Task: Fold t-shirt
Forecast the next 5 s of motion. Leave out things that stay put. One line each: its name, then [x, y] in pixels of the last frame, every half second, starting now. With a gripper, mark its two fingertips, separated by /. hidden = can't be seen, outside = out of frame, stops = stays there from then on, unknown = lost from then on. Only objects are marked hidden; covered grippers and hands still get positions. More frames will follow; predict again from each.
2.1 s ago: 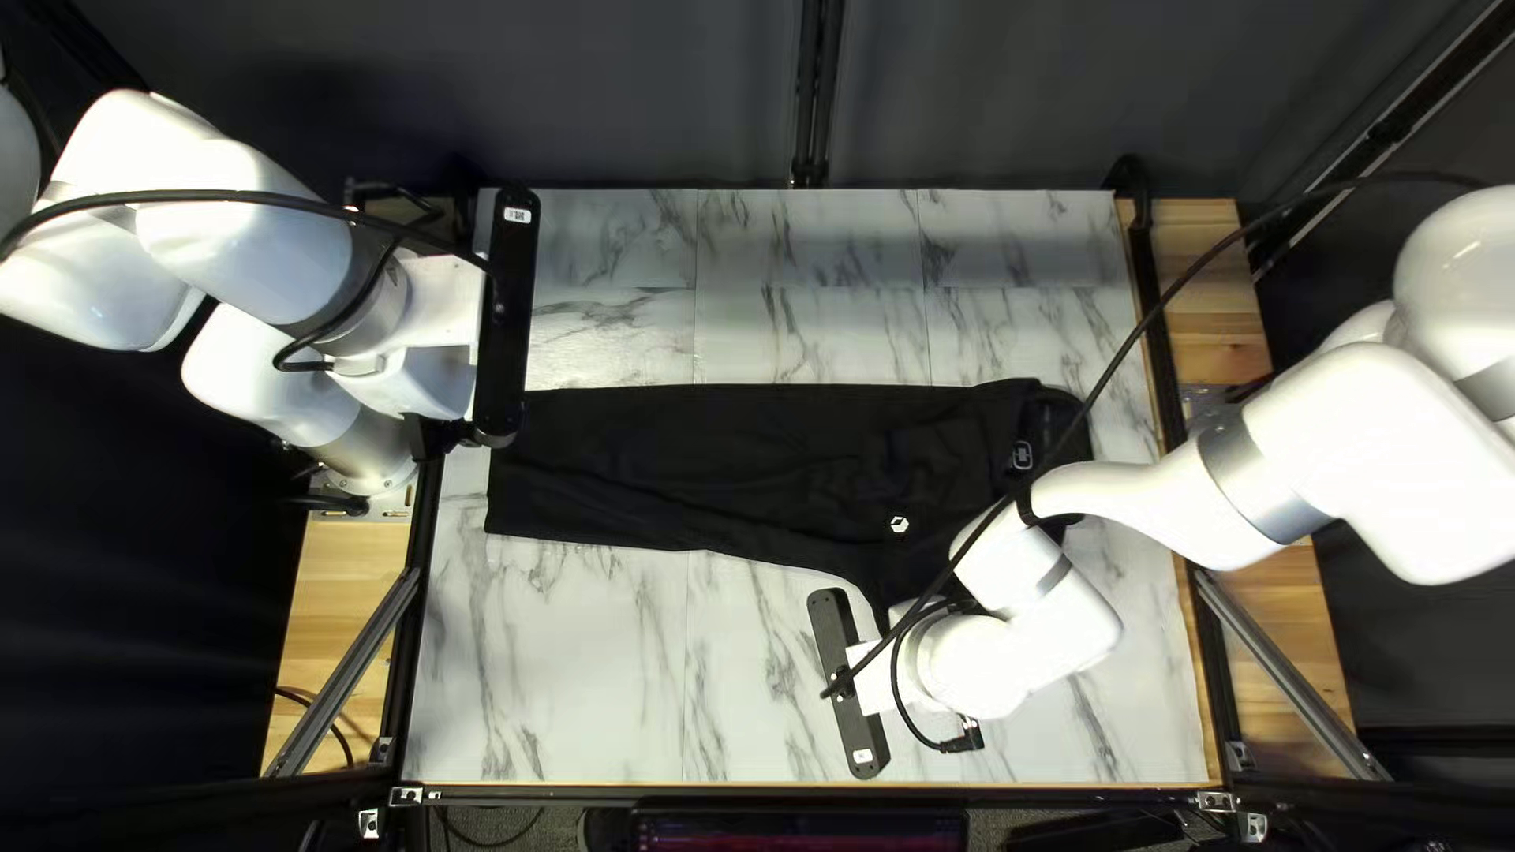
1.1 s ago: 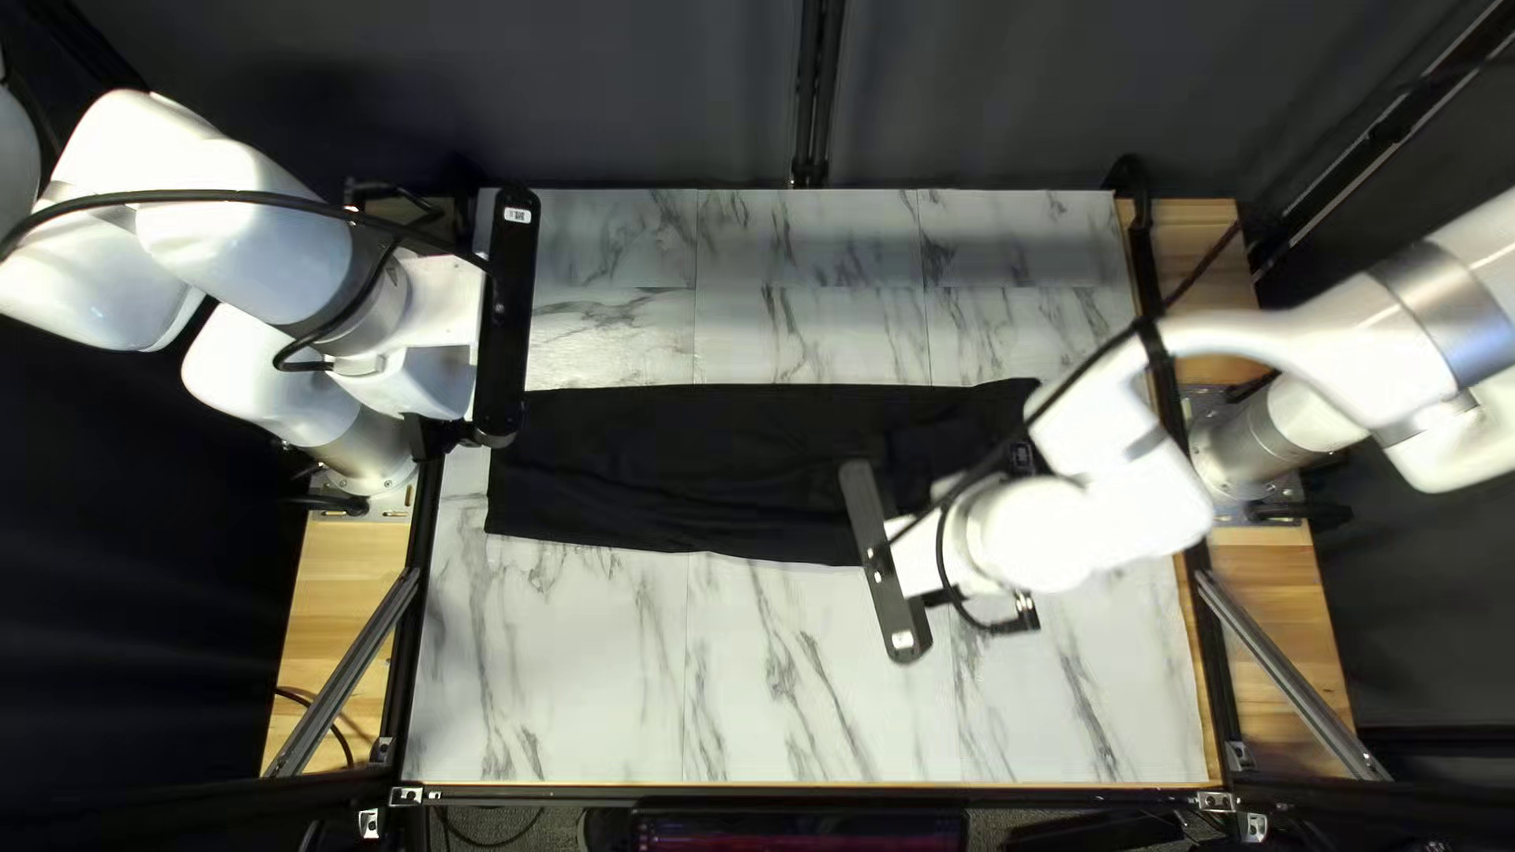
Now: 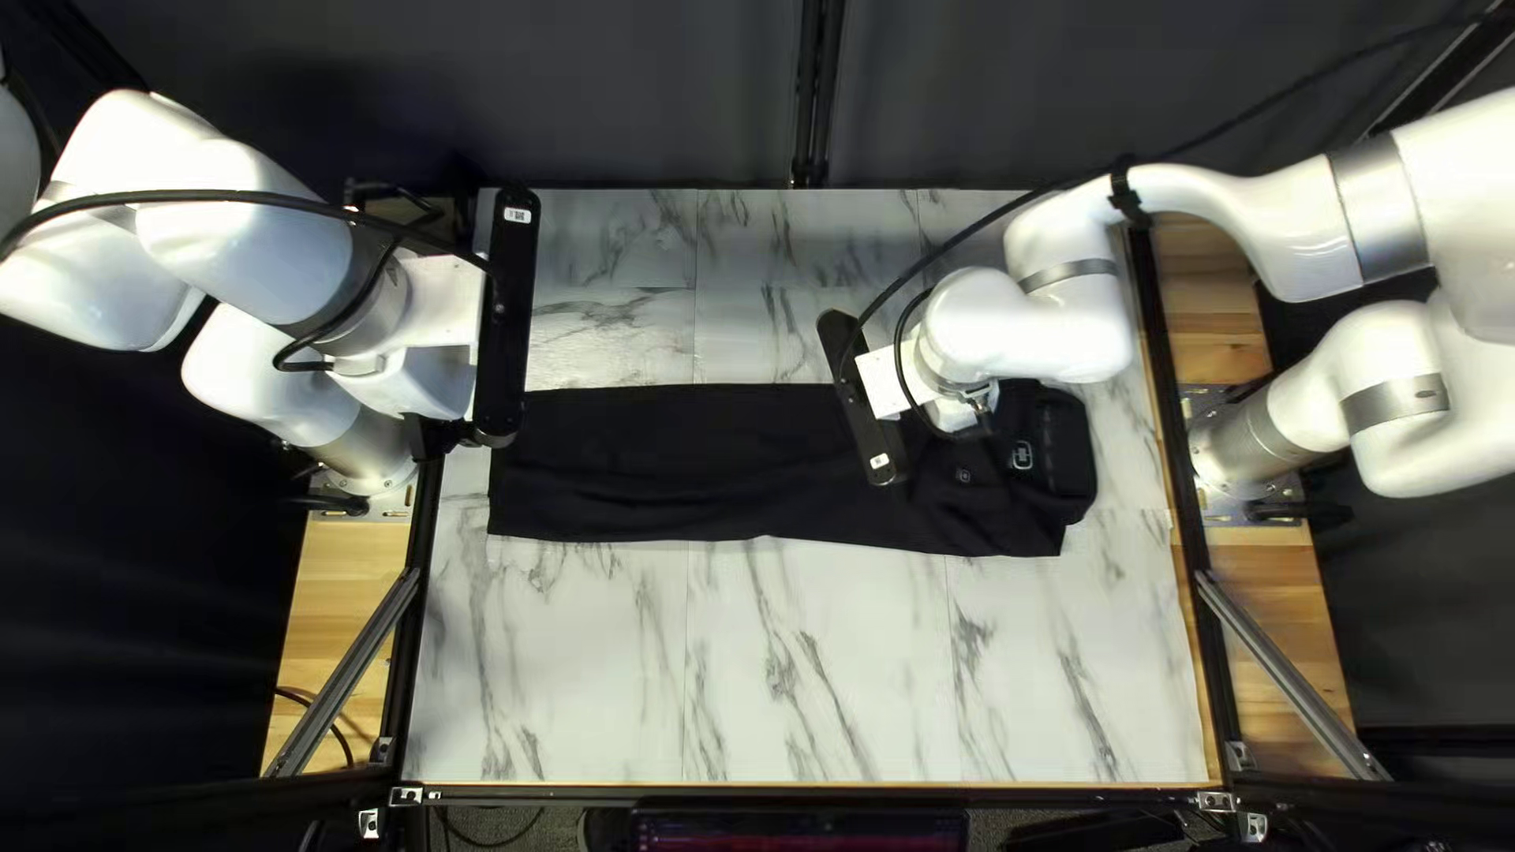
right gripper: [944, 435]/[947, 445] [880, 460]/[894, 499] [841, 459]/[860, 510] [822, 437]/[840, 488] [802, 415]/[819, 465] [833, 418]/[850, 468] [910, 444]/[928, 495] [974, 464]/[993, 516] [947, 446]/[962, 498] [935, 435]/[939, 487] [922, 424]/[916, 476]

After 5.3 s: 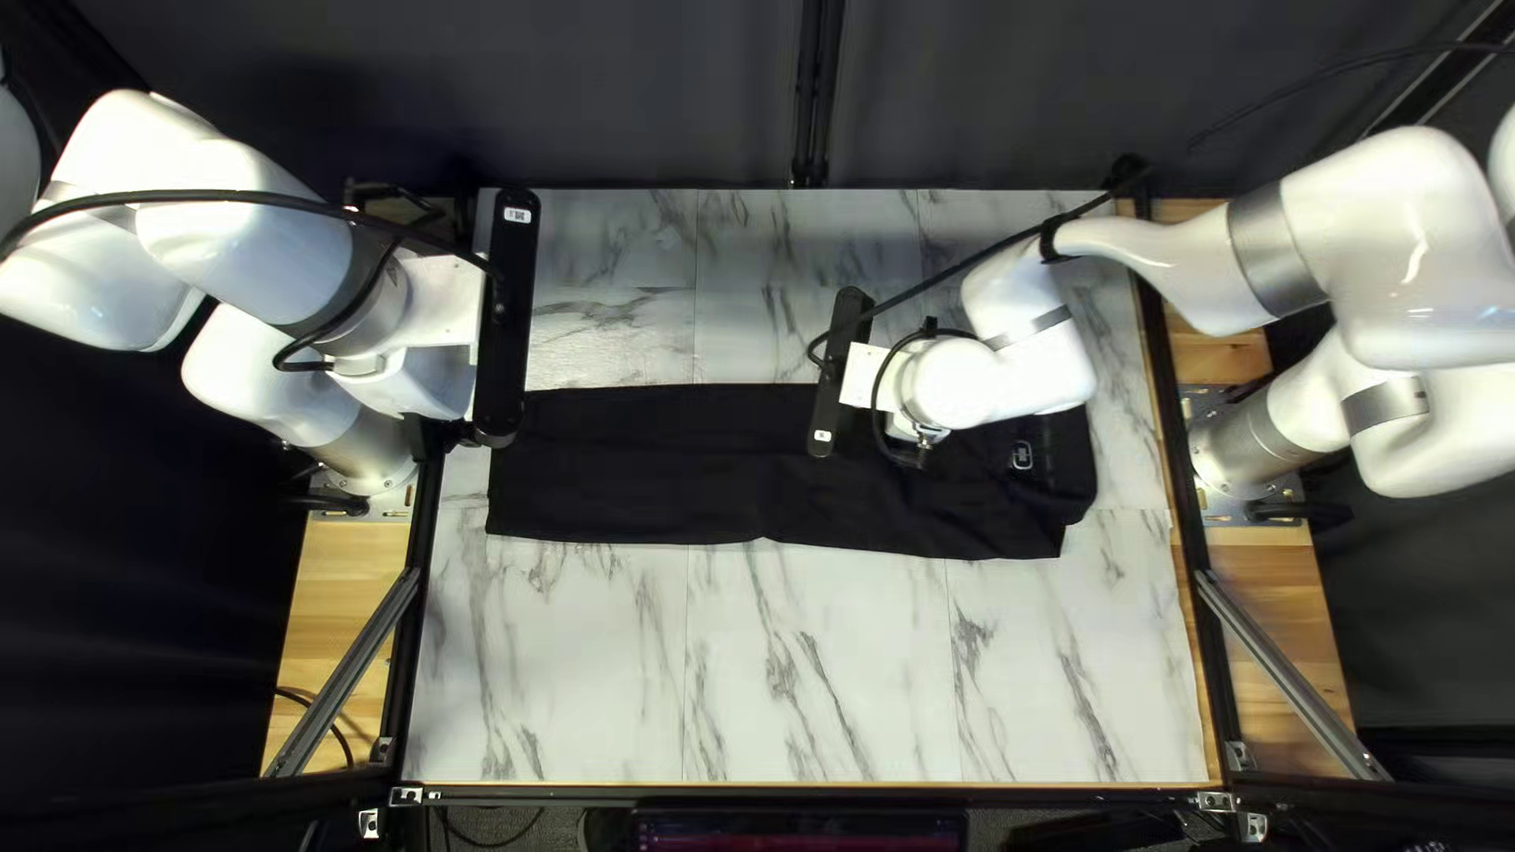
right gripper: [914, 417]/[902, 469] [914, 421]/[902, 473] [923, 445]/[911, 497] [928, 455]/[916, 507] [918, 437]/[905, 489] [906, 425]/[890, 476] [905, 439]/[885, 488] [904, 452]/[880, 499] [900, 450]/[876, 497] [912, 460]/[888, 507] [924, 468]/[899, 516]

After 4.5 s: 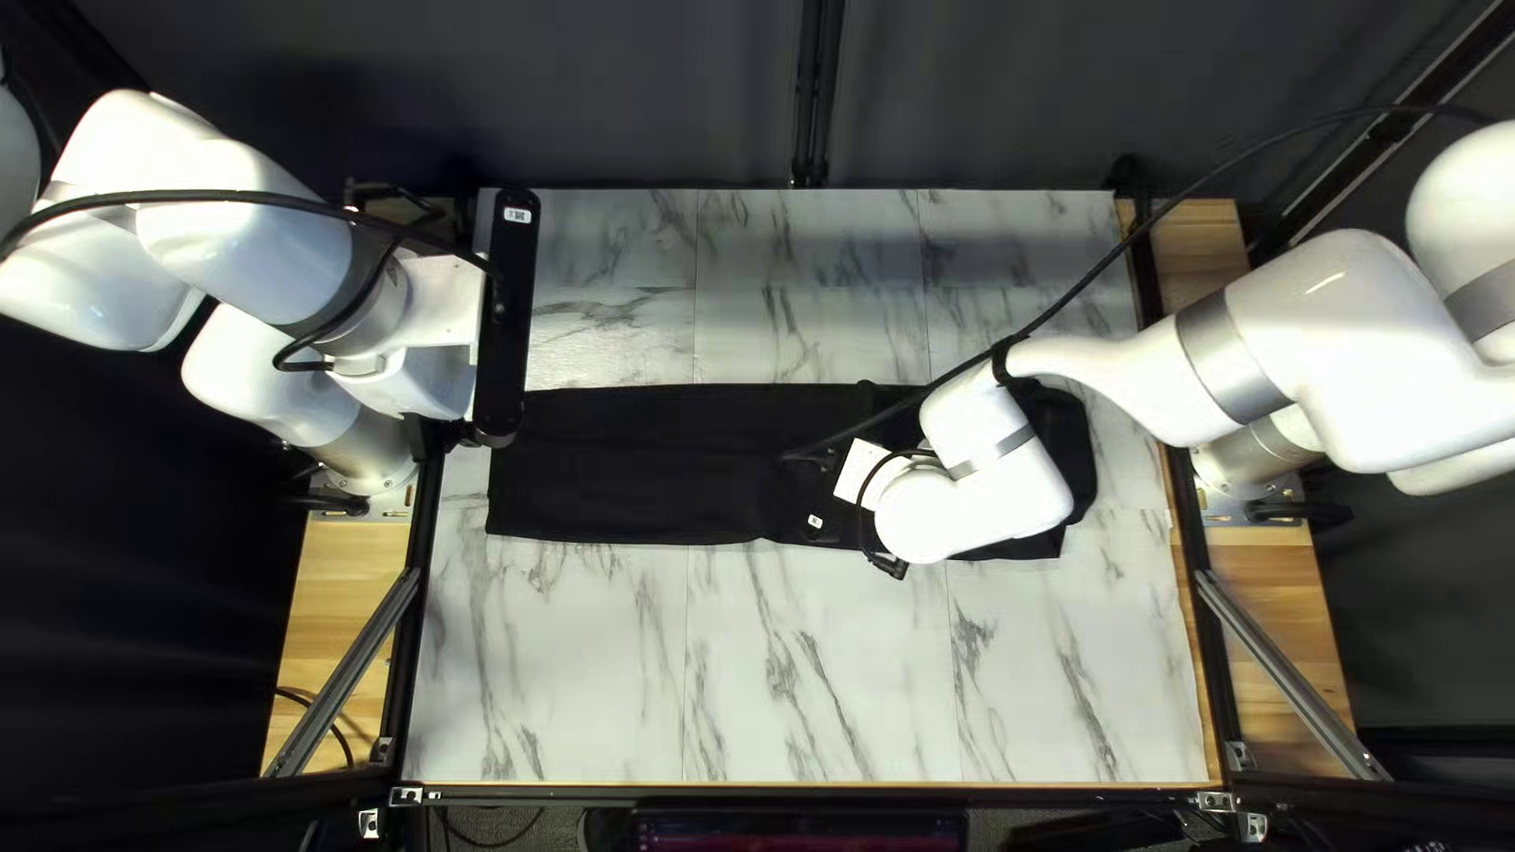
right gripper: [911, 459]/[888, 506] [924, 469]/[900, 517] [907, 452]/[882, 499] [899, 453]/[878, 493] [898, 469]/[890, 485] [899, 470]/[895, 479] [902, 465]/[897, 475] [915, 459]/[907, 474] [957, 457]/[937, 497] [970, 483]/[950, 531] [976, 493]/[972, 548]

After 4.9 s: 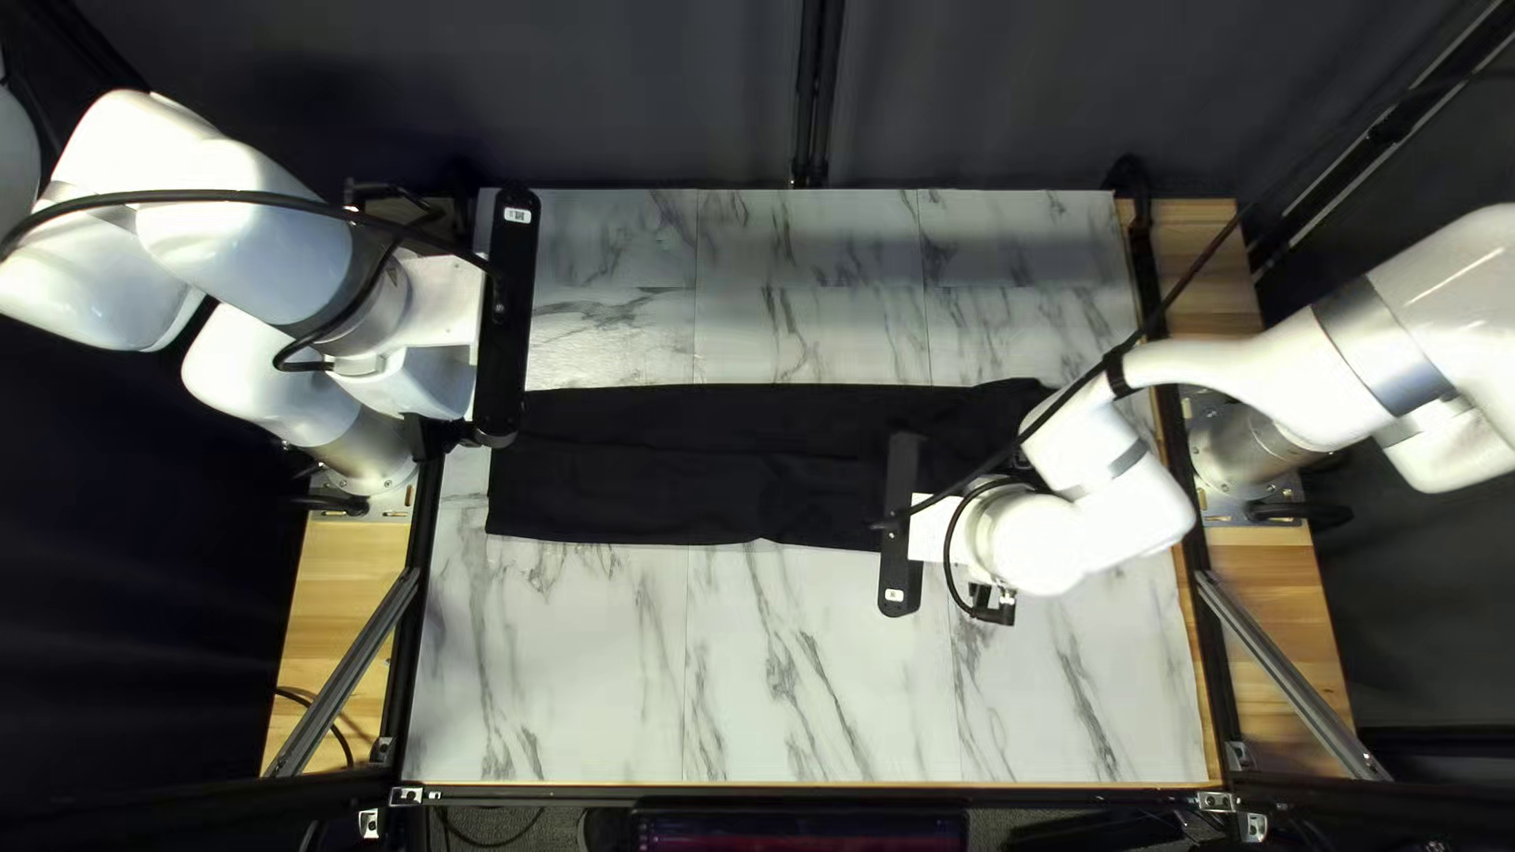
right gripper: [978, 492]/[973, 547] [966, 500]/[966, 551] [973, 510]/[973, 531] [992, 511]/[992, 520] [1011, 524]/[1011, 533] [1016, 504]/[1016, 514] [1021, 450]/[1021, 460] [1025, 428]/[1025, 437] [1021, 422]/[1021, 435] [1026, 459]/[1029, 507] [1021, 488]/[1026, 542]

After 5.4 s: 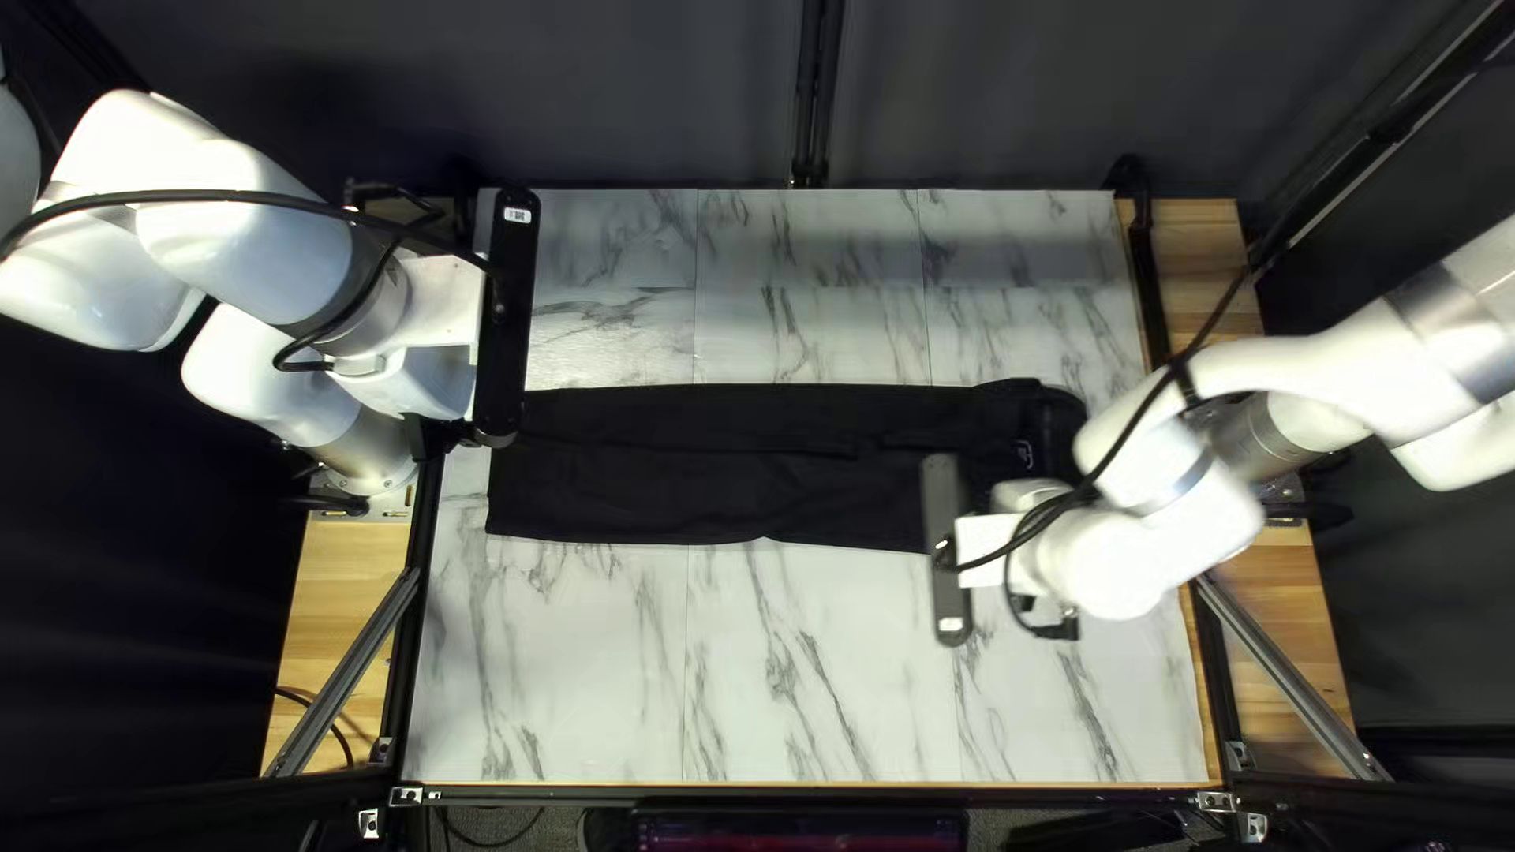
right gripper: [1004, 495]/[1008, 549] [951, 492]/[970, 545] [938, 486]/[957, 538] stops

